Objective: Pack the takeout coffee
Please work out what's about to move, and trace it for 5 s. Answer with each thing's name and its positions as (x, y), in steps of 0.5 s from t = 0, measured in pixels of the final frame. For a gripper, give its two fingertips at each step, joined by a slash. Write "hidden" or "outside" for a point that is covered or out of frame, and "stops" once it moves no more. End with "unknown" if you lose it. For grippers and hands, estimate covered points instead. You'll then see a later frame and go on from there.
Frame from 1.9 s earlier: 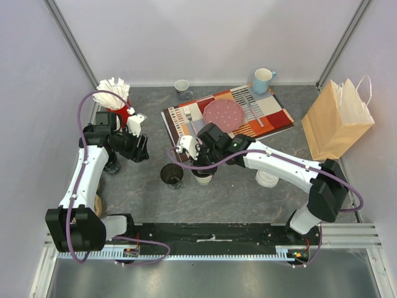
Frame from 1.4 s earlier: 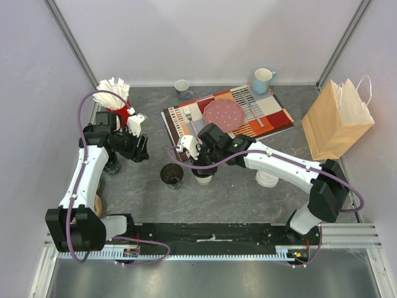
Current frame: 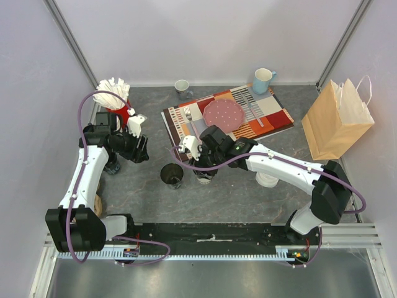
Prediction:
robot's left gripper: (139, 152)/(148, 158) (141, 149)/(150, 155) (192, 152)/(192, 152) (201, 159)/(201, 159) (201, 166)/(201, 166) (201, 158)/(201, 158) (201, 162)/(201, 162) (199, 155)/(199, 155) (177, 141)/(184, 148) (172, 141)/(179, 148) (172, 142)/(179, 149)
robot's right gripper: (198, 177)/(201, 169) (195, 169)/(197, 162) (209, 155)/(209, 155) (207, 160)/(207, 160) (208, 166)/(208, 166) (206, 159)/(206, 159) (208, 163)/(208, 163) (210, 153)/(213, 150) (246, 154)/(258, 150) (255, 168)/(262, 167) (258, 173)/(261, 173)

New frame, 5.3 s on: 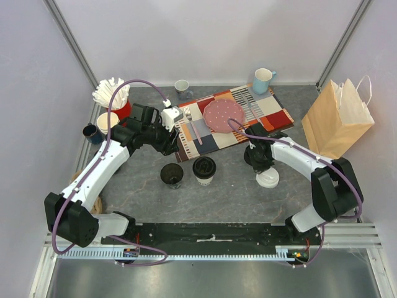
white coffee lid: (268, 176) (268, 176) (268, 176) (268, 177) (270, 178) (270, 178) (270, 177) (269, 176) (269, 174) (268, 174) (262, 166)
robot's right gripper: (259, 172)/(259, 172) (258, 172)/(262, 172) (260, 176)/(264, 175) (260, 177)/(264, 176) (261, 175)/(261, 175) (259, 176)/(266, 174) (263, 177)/(265, 177) (264, 175)/(264, 175) (263, 174)/(263, 173) (263, 174)/(263, 174) (260, 163)/(260, 163)

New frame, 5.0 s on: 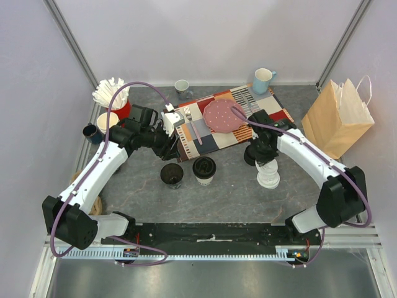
white coffee lid: (266, 166) (220, 166) (175, 166) (174, 169) (174, 172) stops
robot's left gripper: (174, 148)/(180, 155) (165, 143)/(172, 150) (137, 143)/(146, 147) (132, 149)/(141, 152) stops
robot's right gripper: (261, 165)/(261, 165) (229, 153)/(229, 153) (175, 169)/(175, 169) (171, 177)/(171, 177) stops

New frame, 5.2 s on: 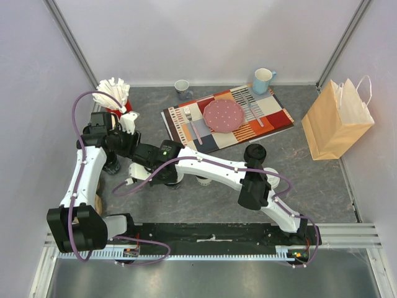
robot's left gripper: (132, 150)/(141, 153) (133, 150)/(141, 153) (133, 150)/(141, 153) (132, 150)/(141, 153) (132, 150)/(141, 153) (132, 150)/(141, 153) (132, 150)/(141, 153) (132, 150)/(141, 153) (135, 150)/(144, 154) (152, 153)/(152, 153) (164, 165)/(164, 165)
robot's right gripper: (172, 179)/(172, 179) (171, 180)/(171, 180) (171, 180)/(171, 180) (169, 181)/(169, 181) (170, 182)/(170, 182) (171, 181)/(171, 181) (171, 181)/(171, 180) (172, 181)/(172, 176) (170, 185)/(169, 173) (173, 169)/(173, 169) (171, 168)/(171, 168)

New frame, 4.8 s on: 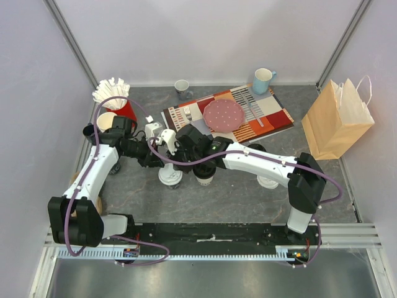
robot's left gripper: (163, 165)/(163, 165) (163, 171)/(163, 171) (162, 170)/(162, 170) (165, 171)/(165, 171) (164, 173)/(164, 173) (165, 166)/(165, 166) (165, 170)/(165, 170) (166, 164)/(166, 164) (164, 167)/(164, 167) stops
robot's right gripper: (175, 168)/(175, 168) (168, 170)/(168, 170) (168, 174)/(168, 174) (169, 174)/(169, 174) (172, 177)/(172, 177) (169, 170)/(169, 170) (173, 174)/(173, 174) (172, 171)/(172, 171) (173, 174)/(173, 174) stops

